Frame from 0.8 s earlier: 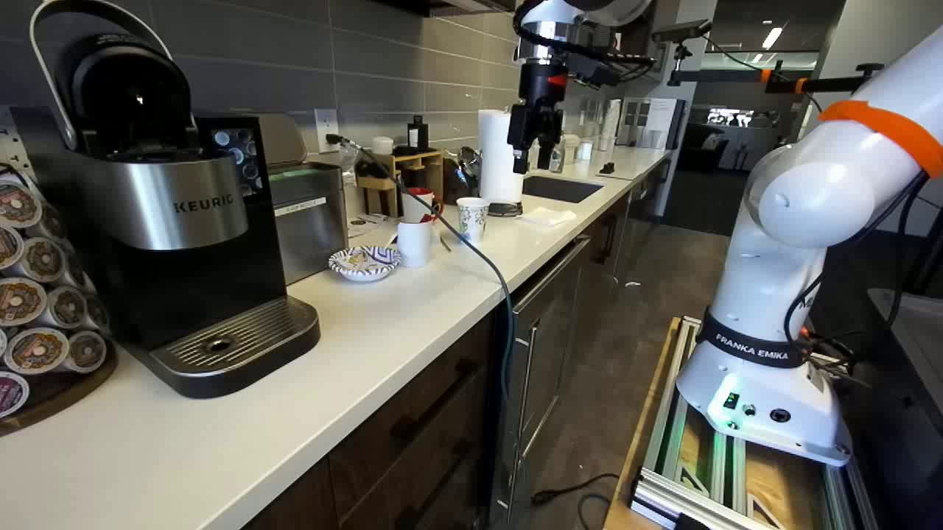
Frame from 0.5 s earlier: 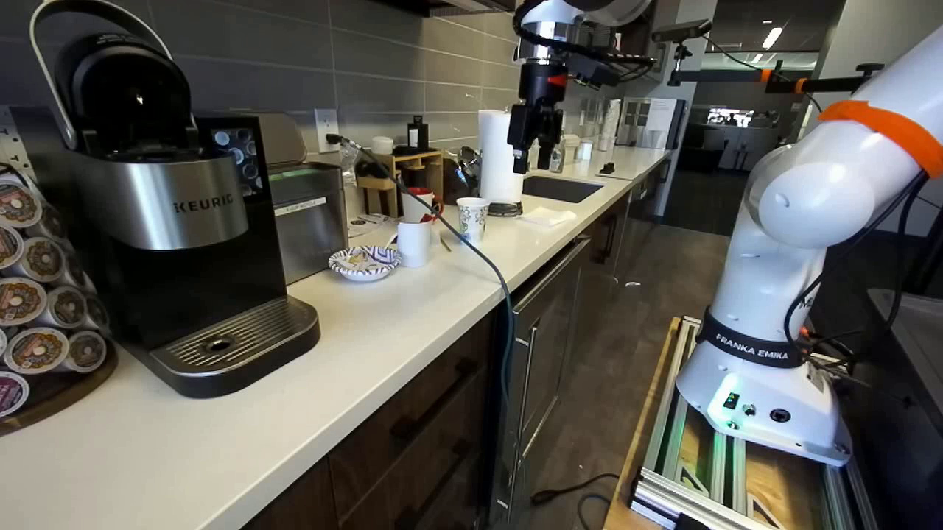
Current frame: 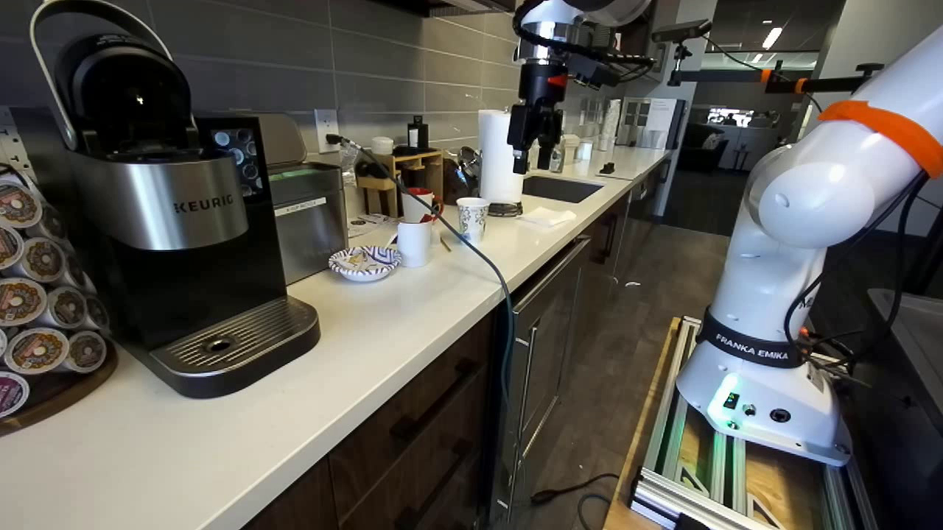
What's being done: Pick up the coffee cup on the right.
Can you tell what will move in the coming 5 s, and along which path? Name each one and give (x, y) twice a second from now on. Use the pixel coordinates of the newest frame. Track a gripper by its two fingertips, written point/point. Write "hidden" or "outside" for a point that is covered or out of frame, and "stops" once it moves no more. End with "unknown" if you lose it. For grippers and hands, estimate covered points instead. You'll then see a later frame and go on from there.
patterned paper coffee cup: (473, 218) (473, 218) (473, 218) (473, 218) (473, 218) (473, 218) (473, 218) (471, 219) (470, 219) (471, 197) (492, 141)
gripper: (542, 170)/(521, 174) (541, 169)/(520, 174) (522, 151)/(492, 150) (523, 140)/(491, 137) (514, 141)/(481, 138) (503, 161)/(469, 157) (509, 191)/(476, 186) (505, 204)/(480, 202) (489, 208)/(482, 207) (481, 189)/(479, 188) (508, 135)/(507, 135)

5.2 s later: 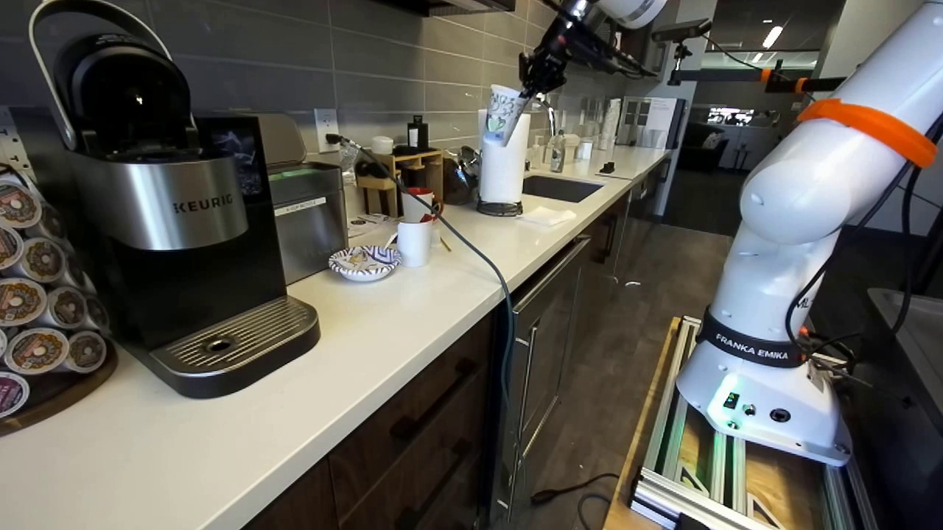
patterned paper coffee cup: (504, 115) (538, 31) hidden hidden hidden hidden hidden hidden hidden hidden hidden
gripper: (521, 105)/(520, 104) outside outside outside outside outside outside outside outside outside outside

